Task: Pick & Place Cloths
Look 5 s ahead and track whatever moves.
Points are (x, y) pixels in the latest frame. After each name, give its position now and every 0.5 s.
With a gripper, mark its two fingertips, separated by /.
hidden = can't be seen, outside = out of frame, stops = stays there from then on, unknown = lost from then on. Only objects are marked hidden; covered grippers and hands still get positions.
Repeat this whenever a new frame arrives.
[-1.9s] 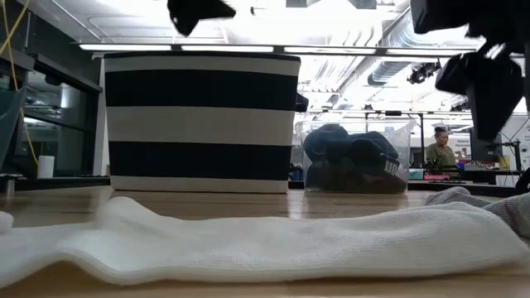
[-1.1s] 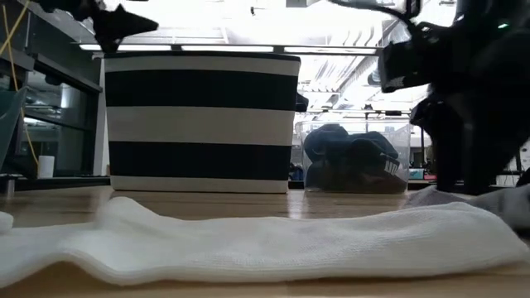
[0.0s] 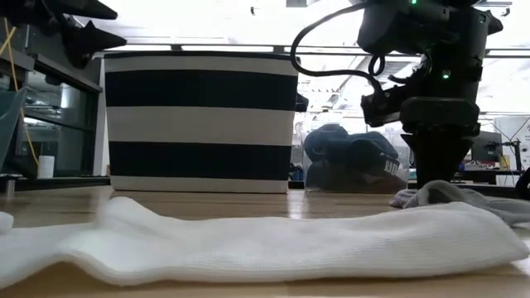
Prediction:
gray sock: (464, 203) (410, 197) (266, 119) (222, 40) (237, 11) (238, 6) (238, 6) (243, 2) (241, 2) (219, 3) (115, 2)
white sock with blue stripes: (257, 244) (257, 244) (277, 252) stops
robot's left gripper: (127, 41)/(118, 16) (126, 43)/(117, 18) (126, 27)/outside (155, 7)/outside (188, 5)/outside outside (252, 2)/outside outside outside outside outside
robot's right gripper: (431, 212)/(433, 209) (409, 208)/(410, 208) (266, 91)/(266, 91) (240, 23)/(240, 23) outside/(254, 0) outside outside outside outside outside outside

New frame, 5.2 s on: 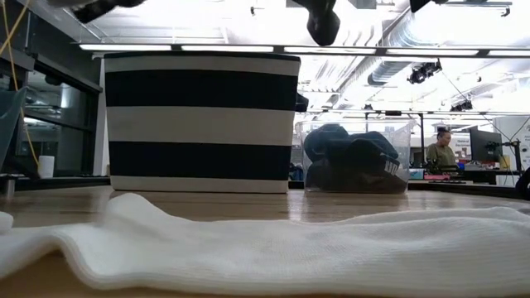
white sock with blue stripes: (277, 252) (277, 252) (277, 252) (277, 252) (277, 252) (277, 252) (277, 252) (277, 252) (277, 252) (263, 248) (238, 242)
robot's right gripper: outside outside outside/(279, 15) outside/(279, 16) outside/(282, 24) outside/(286, 17) outside outside outside (242, 68)/(347, 146) (480, 226)/outside

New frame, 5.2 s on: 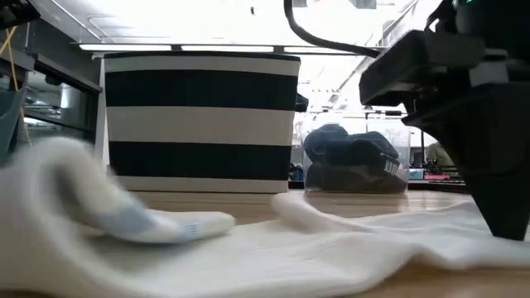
white sock with blue stripes: (228, 240) (243, 235) (262, 209) (287, 153) (301, 103) (278, 68) (268, 44) (286, 25) (291, 21) (278, 28) (265, 34)
robot's right gripper: (511, 228)/outside (504, 246)/outside (515, 256)/(517, 256) (383, 94)/(384, 95) (324, 1)/(324, 1) outside outside outside outside outside outside

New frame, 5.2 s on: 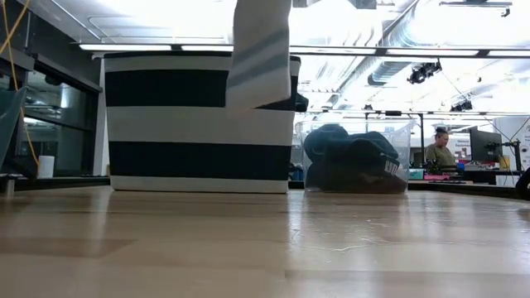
white sock with blue stripes: (260, 37) (249, 35) (160, 31) (45, 34) (12, 41) hidden hidden hidden hidden hidden hidden

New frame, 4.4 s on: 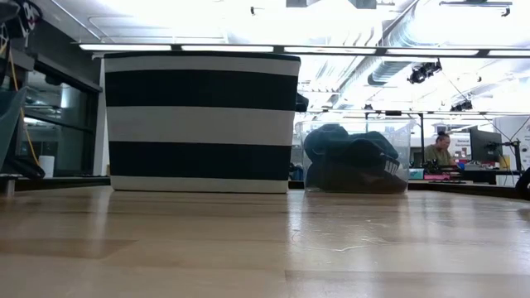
robot's left gripper: outside outside outside outside (97, 4)/outside (101, 16)/outside outside (181, 5)/outside (142, 36)/(136, 6) (139, 74)/(135, 47) (139, 91)/(138, 68)
robot's right gripper: outside outside outside outside outside outside/(354, 22) (367, 1)/(353, 35) outside/(356, 33) outside/(363, 18) outside/(363, 18) outside/(360, 19)

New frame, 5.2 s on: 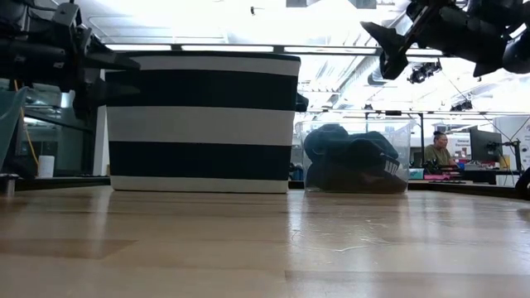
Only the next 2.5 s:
robot's left gripper: (139, 92)/(139, 69) (139, 91)/(139, 68) (139, 92)/(139, 69) (140, 86)/(137, 69) (140, 83)/(135, 69) (135, 75)/(118, 61)
robot's right gripper: outside/(358, 19) (405, 1)/(386, 35) (422, 38)/(403, 69) (436, 47)/(414, 75) (427, 55)/(409, 81) (421, 57)/(407, 83)

